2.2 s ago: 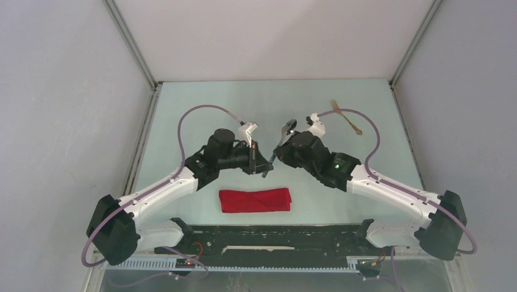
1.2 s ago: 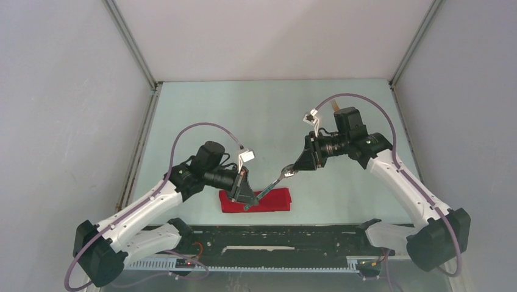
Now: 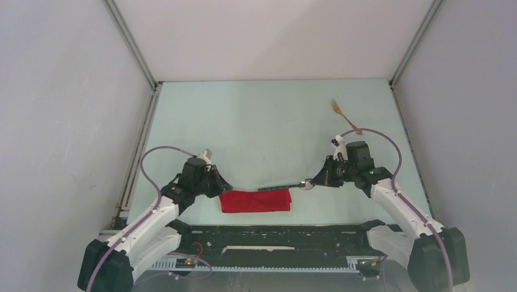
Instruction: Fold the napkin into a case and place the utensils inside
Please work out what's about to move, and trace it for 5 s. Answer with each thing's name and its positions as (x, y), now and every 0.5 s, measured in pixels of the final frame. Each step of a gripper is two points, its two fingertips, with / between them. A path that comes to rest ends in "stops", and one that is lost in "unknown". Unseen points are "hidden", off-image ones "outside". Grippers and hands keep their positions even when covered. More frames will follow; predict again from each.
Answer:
silver spoon with teal handle: (287, 186) (283, 190) (277, 193) (270, 195) (265, 195) stops
gold fork: (346, 117) (346, 117) (346, 117) (346, 117) (346, 117) (346, 117) hidden (346, 117) (345, 118) (341, 123) (327, 146)
robot's left gripper: (231, 187)/(231, 187) (227, 189)/(227, 189) (225, 194)/(225, 194) (225, 195)/(225, 195) (225, 195)/(225, 195) (225, 194)/(225, 194) (227, 185)/(227, 185) (231, 169)/(242, 170) (240, 161)/(250, 166) stops
robot's right gripper: (312, 182)/(312, 182) (308, 185)/(308, 185) (301, 187)/(301, 187) (291, 189)/(291, 189) (283, 191)/(283, 191) (281, 192)/(282, 193) (290, 169)/(305, 169) (338, 112)/(354, 111) (340, 115)/(353, 114) (341, 121)/(341, 121) (331, 139)/(331, 139)

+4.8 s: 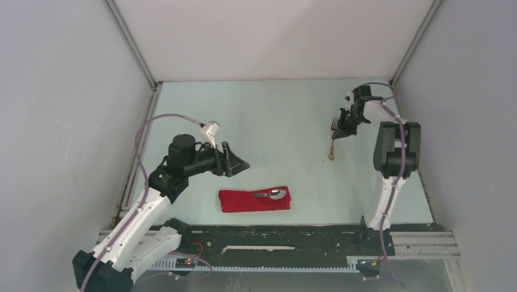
gold fork: (334, 138) (312, 164) (295, 166) (285, 172) (273, 191) (271, 197) (269, 197) (278, 191) (284, 192) (282, 196) (281, 198)
robot's left gripper: (237, 162)/(249, 164) (253, 171)/(264, 170) (285, 180)/(293, 182) (282, 186)/(282, 186) (267, 206)/(267, 206) (265, 211)/(265, 211) (265, 212)/(265, 212) (229, 197)/(240, 194) (228, 196)/(231, 195) stops
robot's right gripper: (333, 137)/(333, 137) (312, 164)/(312, 164) (296, 164)/(296, 164) (287, 166)/(294, 167) (290, 180)/(293, 177) (287, 186)/(289, 183) (288, 185)/(288, 185) (305, 186)/(305, 186) (306, 189)/(306, 189) stops

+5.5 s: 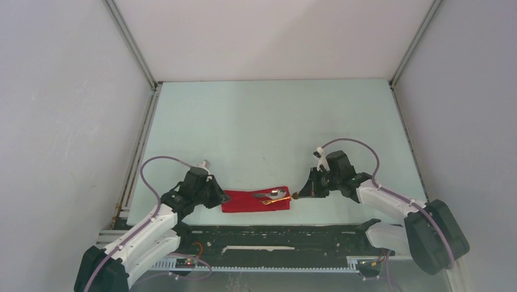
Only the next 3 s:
gold fork: (279, 199) (272, 202) (266, 203) (263, 204) stops
robot's left gripper: (229, 198)/(229, 198) (230, 198)/(230, 198) (230, 198)/(230, 198) (230, 198)/(230, 198) (230, 198)/(230, 198) (228, 194)/(229, 194) (184, 132)/(202, 137)
robot's right gripper: (299, 196)/(299, 196) (285, 198)/(285, 198) (277, 200)/(277, 200) (270, 201)/(270, 201) (269, 205)/(274, 205) (277, 202)/(288, 202) (336, 146)/(356, 142)

